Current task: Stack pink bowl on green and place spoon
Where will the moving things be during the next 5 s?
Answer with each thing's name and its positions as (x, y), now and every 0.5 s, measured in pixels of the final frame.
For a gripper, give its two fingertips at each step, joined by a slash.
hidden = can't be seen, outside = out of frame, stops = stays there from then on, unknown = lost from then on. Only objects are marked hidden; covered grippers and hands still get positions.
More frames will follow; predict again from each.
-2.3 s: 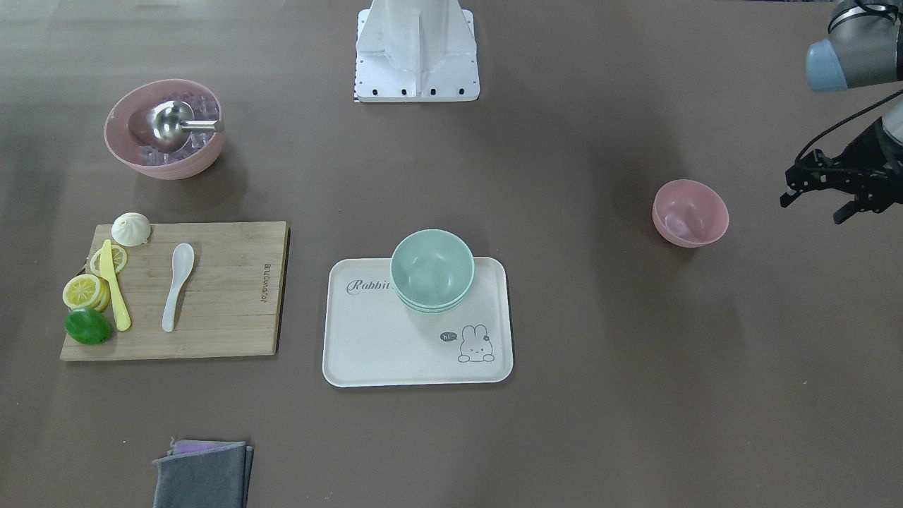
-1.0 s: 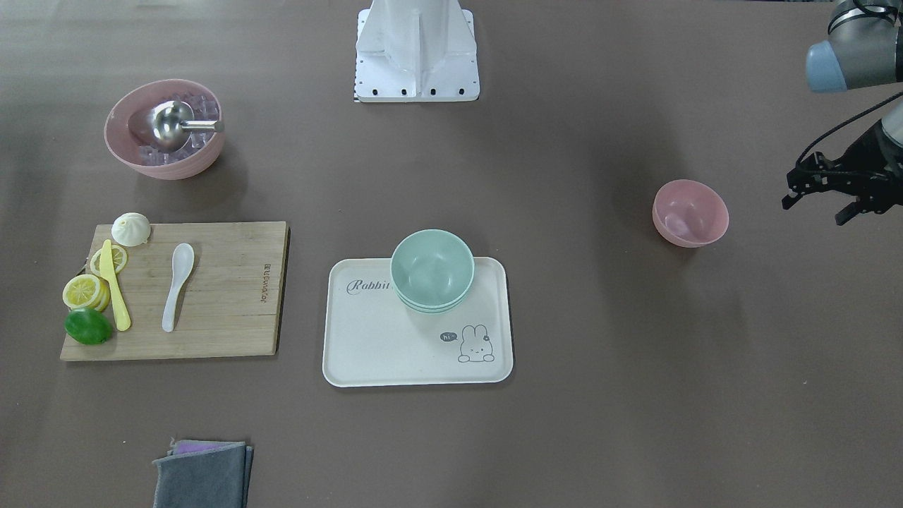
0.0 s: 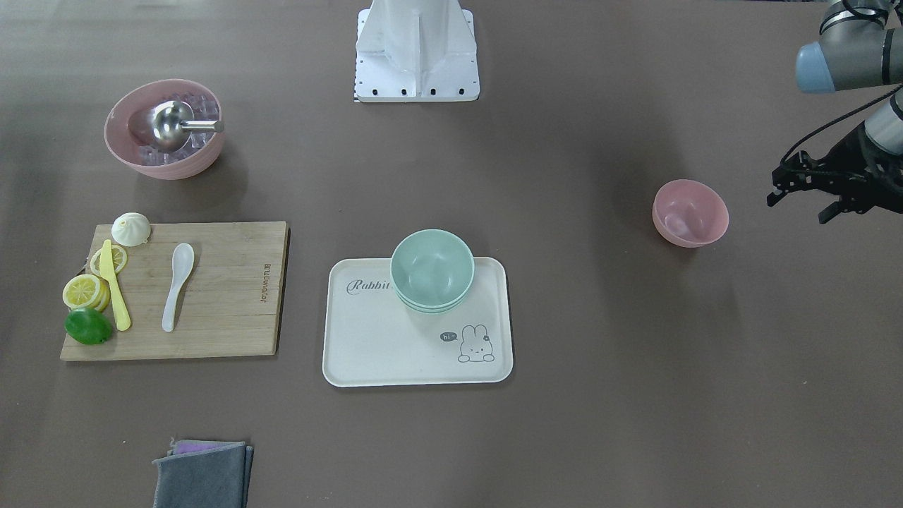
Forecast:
small pink bowl: (690, 213) (686, 212) (682, 211) (671, 212) (603, 230) (523, 243) (437, 253) (431, 260) stops
robot's left gripper: (818, 220)/(770, 204) (787, 220)/(742, 203) (741, 222)/(702, 207) (706, 223)/(699, 220) (645, 243)/(643, 243) (542, 240)/(540, 240) (474, 255)/(472, 255) (467, 258)/(455, 258) (484, 256)/(437, 256) stops
robot's right gripper: outside outside outside outside (11, 227)/outside (121, 233)/(65, 240) (185, 239)/(131, 244) (200, 252)/(147, 252) (203, 277)/(151, 276) (200, 297)/(148, 295) (199, 302)/(156, 301)

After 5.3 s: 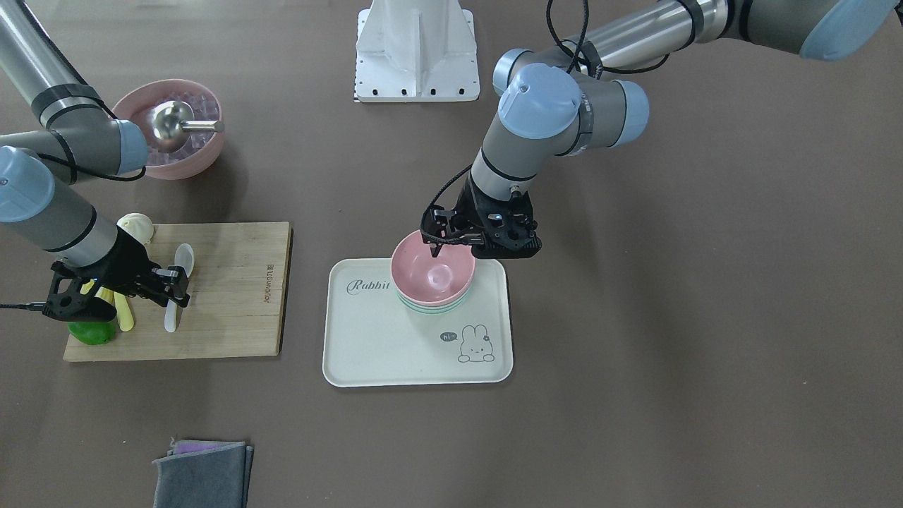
white spoon: (179, 284) (188, 284) (256, 284) (335, 285) (414, 285) stops
robot's left gripper: (482, 252)/(435, 253) (483, 253)/(436, 253) (528, 228)/(485, 223) (568, 222)/(525, 215) (574, 224)/(531, 217) (662, 237)/(618, 227) (806, 222)/(753, 207) (858, 207)/(804, 192) stops
robot's right gripper: (187, 305)/(167, 304) (188, 304)/(180, 304) (279, 291)/(269, 290) (416, 281)/(406, 279) (417, 281)/(390, 275) (200, 301)/(140, 297) outside outside outside stops

